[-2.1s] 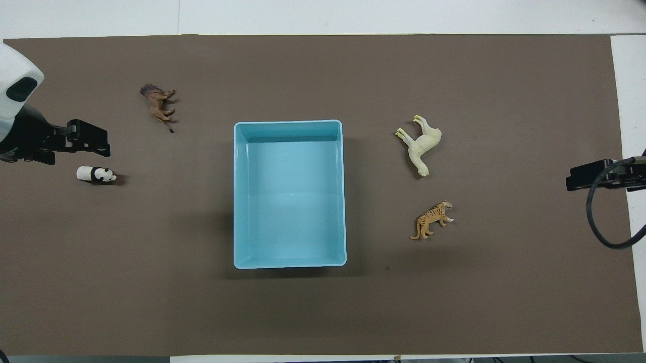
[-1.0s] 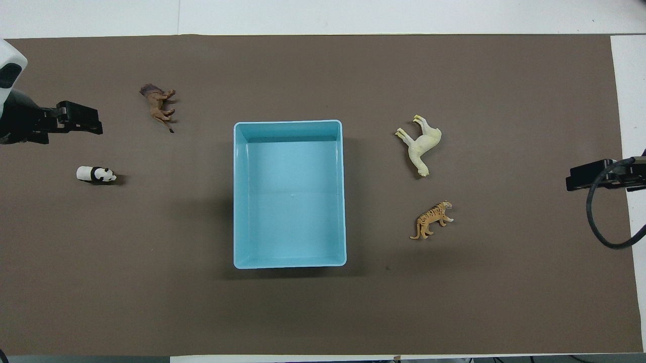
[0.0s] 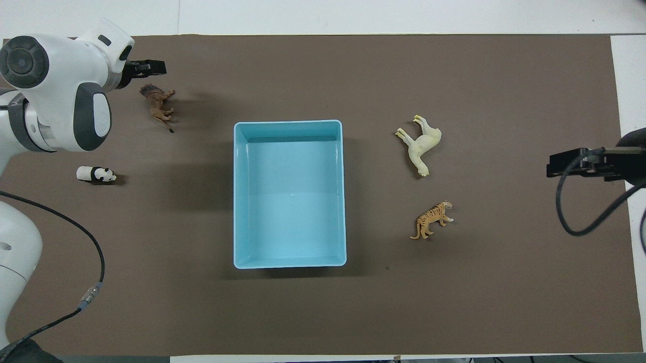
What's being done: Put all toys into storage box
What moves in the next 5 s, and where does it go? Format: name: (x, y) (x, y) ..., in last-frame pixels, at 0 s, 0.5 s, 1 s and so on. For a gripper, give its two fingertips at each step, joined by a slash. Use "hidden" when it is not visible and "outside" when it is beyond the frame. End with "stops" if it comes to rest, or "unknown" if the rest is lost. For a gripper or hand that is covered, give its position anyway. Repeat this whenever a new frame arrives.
brown toy lion: (158, 104) (158, 104) (158, 104) (158, 103) (157, 98) (169, 93) (220, 105) (286, 158) stops
orange toy tiger: (432, 220) (432, 220) (432, 220) (432, 220) (432, 220) (431, 220) (430, 218) (428, 202) (399, 179) (342, 174) (310, 187)
robot's left gripper: (159, 68)/(123, 73) (168, 87)/(133, 91) (169, 96)/(136, 100) (172, 98)/(142, 103) (162, 93)/(149, 96) (186, 86)/(171, 90) (259, 110)/(244, 116) (289, 146)/(257, 157) (225, 123)/(185, 139) (137, 113)/(105, 140) (91, 128)/(70, 161)
robot's right gripper: (582, 173)/(530, 165) (476, 177)/(442, 150) (446, 199)/(423, 169) (449, 227)/(426, 198) (443, 226)/(423, 196) (440, 236)/(418, 208) (432, 225)/(423, 214) (431, 203)/(422, 192) (423, 174)/(413, 162) (328, 176)/(318, 162) (327, 188)/(306, 162)

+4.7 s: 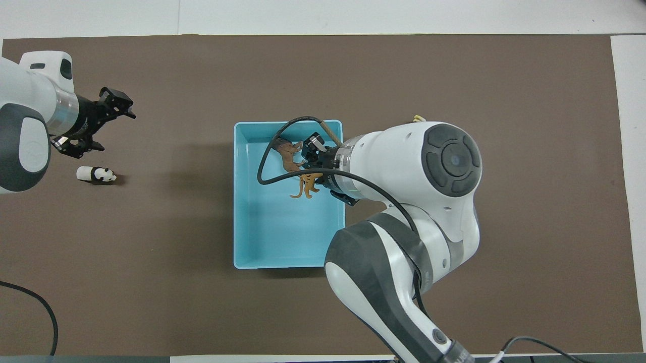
orange toy tiger: (311, 180) (309, 194) (308, 203) stops
toy panda: (97, 174) (97, 174) (97, 174) (97, 174) (97, 174) (96, 169) (112, 144) (226, 139) (276, 176) (280, 187) (278, 195)
cream toy llama: (421, 144) hidden hidden (421, 144) (421, 144) (421, 144) (421, 146) (423, 150) (413, 143) (322, 160) (274, 175)
robot's left gripper: (121, 120)/(96, 152) (69, 144)/(52, 178) (60, 157)/(53, 194) (76, 152)/(77, 188) (86, 154)/(89, 187) (93, 162)/(95, 175) (96, 141)/(95, 155) (222, 127)/(217, 142) (261, 144)/(249, 173) (161, 120)/(138, 160) (112, 163)/(63, 180)
robot's right gripper: (317, 182)/(306, 167) (358, 182)/(329, 150) (441, 150)/(414, 119) (456, 164)/(433, 134) (449, 160)/(427, 131) (437, 163)/(415, 135) (437, 165)/(415, 139) (429, 160)/(419, 148) (412, 146)/(402, 134) (325, 149)/(315, 133) (318, 185)/(291, 153)

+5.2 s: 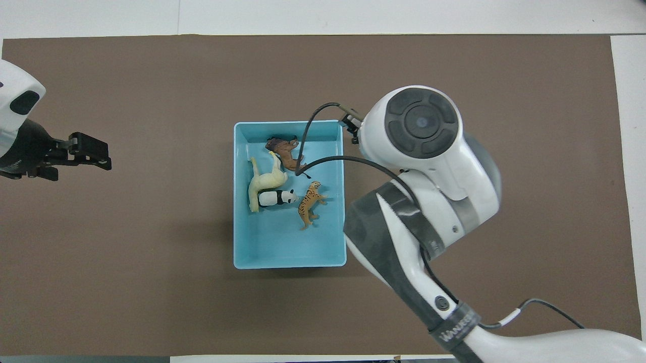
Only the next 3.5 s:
robot's left gripper: (106, 163)/(56, 174) (92, 168)/(41, 177) (96, 174)/(46, 181) (102, 169)/(52, 175) (102, 167)/(52, 172) stops
robot's right gripper: (390, 159)/(356, 131) (566, 120)/(516, 101) (598, 120)/(549, 103) (605, 122)/(555, 106) (612, 132)/(559, 120) (640, 155)/(582, 149) (644, 165)/(585, 158) (645, 165)/(586, 159)

